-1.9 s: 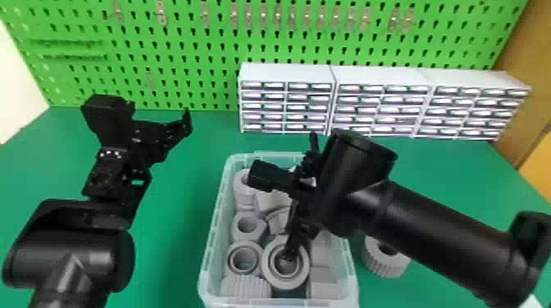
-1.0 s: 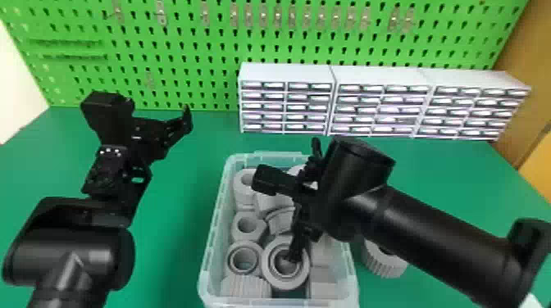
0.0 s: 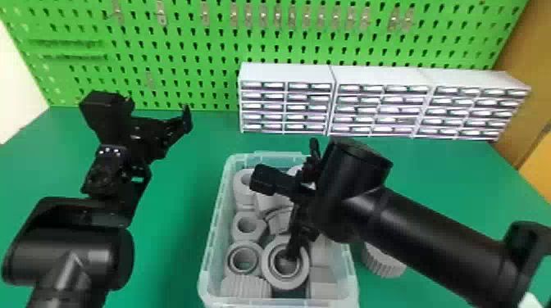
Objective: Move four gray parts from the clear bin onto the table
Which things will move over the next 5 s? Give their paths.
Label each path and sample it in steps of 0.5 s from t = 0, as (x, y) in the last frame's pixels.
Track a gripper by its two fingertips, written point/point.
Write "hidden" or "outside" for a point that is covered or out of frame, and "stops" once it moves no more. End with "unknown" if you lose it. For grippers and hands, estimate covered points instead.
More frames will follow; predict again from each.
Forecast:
gray bearing: (285, 263) (283, 258) (280, 253) (283, 230) (301, 197) (341, 196) (386, 203) (432, 209) (446, 232) (450, 253) (449, 256)
robot's left gripper: (138, 99)/(189, 106) (138, 99)/(189, 105) (139, 99)/(189, 105) (134, 101)/(185, 108) (133, 102)/(185, 108) (132, 102)/(183, 109) (134, 104)/(185, 110) (133, 106)/(185, 112) (134, 107)/(185, 113) stops
robot's right gripper: (284, 257)/(289, 234) (280, 248)/(282, 239) (277, 241)/(279, 232) (282, 219)/(285, 210) (299, 188)/(303, 180) (337, 170)/(343, 163) (389, 172)/(396, 166) (438, 198)/(447, 193) (455, 229)/(465, 226) (457, 249)/(466, 246) (456, 252)/(465, 249)

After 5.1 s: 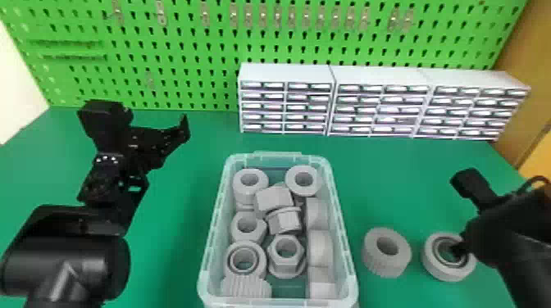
gray bearing: (449, 256) (444, 257) (438, 261) (438, 262) (438, 262) (438, 262) hidden hidden hidden hidden hidden
robot's right gripper: (455, 251)/(464, 248) (448, 252)/(460, 248) (444, 251)/(465, 241) (439, 222)/(463, 209) (405, 183)/(428, 167) (354, 173)/(373, 152) (322, 181)/(338, 159) (302, 205)/(316, 183) (297, 216)/(310, 193) (297, 219)/(310, 197) (289, 217)/(301, 195)

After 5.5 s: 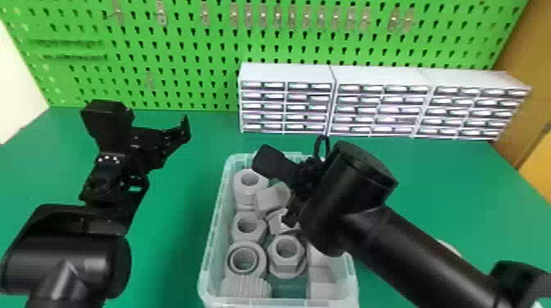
gray ribbed gear: (245, 289) (245, 289) (245, 289) (245, 289) (245, 289) (245, 289) (245, 289) (245, 289) (245, 289) (253, 290) (262, 290)
robot's right gripper: (285, 216)/(297, 193) (285, 214)/(297, 191) (278, 210)/(291, 187) (285, 189)/(299, 167) (282, 190)/(297, 169) (275, 206)/(290, 183) (277, 210)/(291, 187) (280, 195)/(293, 173) (277, 190)/(290, 168) (272, 206)/(284, 183) (274, 202)/(285, 180)

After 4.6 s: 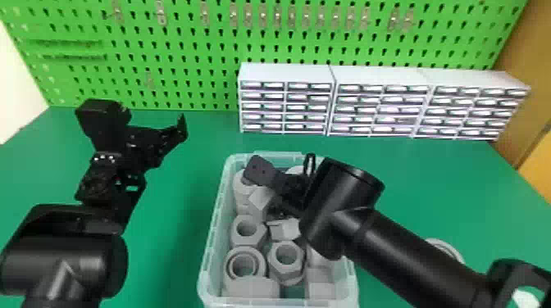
gray hex nut: (268, 202) (265, 202) (263, 202) (259, 201) (257, 201) (253, 189) (268, 168) (315, 150) (368, 150) (405, 175) (415, 197)
gray ribbed gear: (254, 290) (265, 290) (275, 289) stops
robot's right gripper: (273, 206)/(284, 183) (274, 199)/(285, 177) (264, 194)/(276, 172) (266, 192)/(272, 178) (263, 190)/(265, 184) (259, 178)/(262, 171) (276, 156)/(280, 149) (330, 135)/(335, 129) (383, 140)/(389, 135) (419, 169)/(426, 166) (428, 194)/(435, 193)

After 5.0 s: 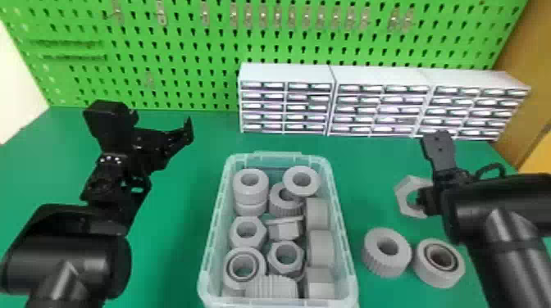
gray hex nut: (415, 197) (422, 212) (423, 219) (412, 207) (407, 206) (406, 213) (406, 218) stops
robot's left gripper: (142, 112)/(191, 119) (149, 113)/(197, 120) (151, 112)/(199, 120) (152, 113)/(199, 120) (153, 115)/(201, 123) stops
robot's right gripper: (428, 194)/(435, 193) (433, 211)/(441, 211) (436, 222)/(443, 223) (422, 212)/(429, 215) (417, 209)/(424, 212) (416, 217)/(423, 219) (419, 221)/(427, 223) (415, 212)/(443, 219) (417, 200)/(446, 204) (399, 173)/(428, 173) (360, 167)/(388, 162)

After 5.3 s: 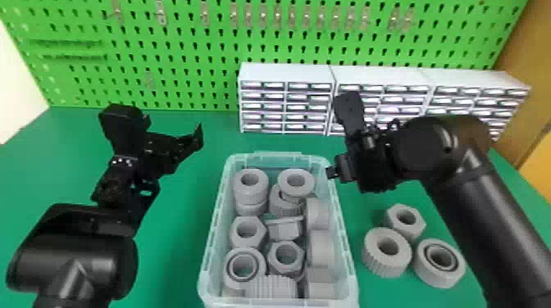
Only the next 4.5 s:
robot's right gripper: (336, 170)/(363, 163) (311, 177)/(337, 170) (302, 188)/(328, 181) (301, 189)/(327, 181) (301, 188)/(327, 181) (297, 185)/(322, 176) (288, 187)/(310, 174) (285, 191)/(306, 178) (276, 189)/(295, 175) (277, 193)/(295, 179)

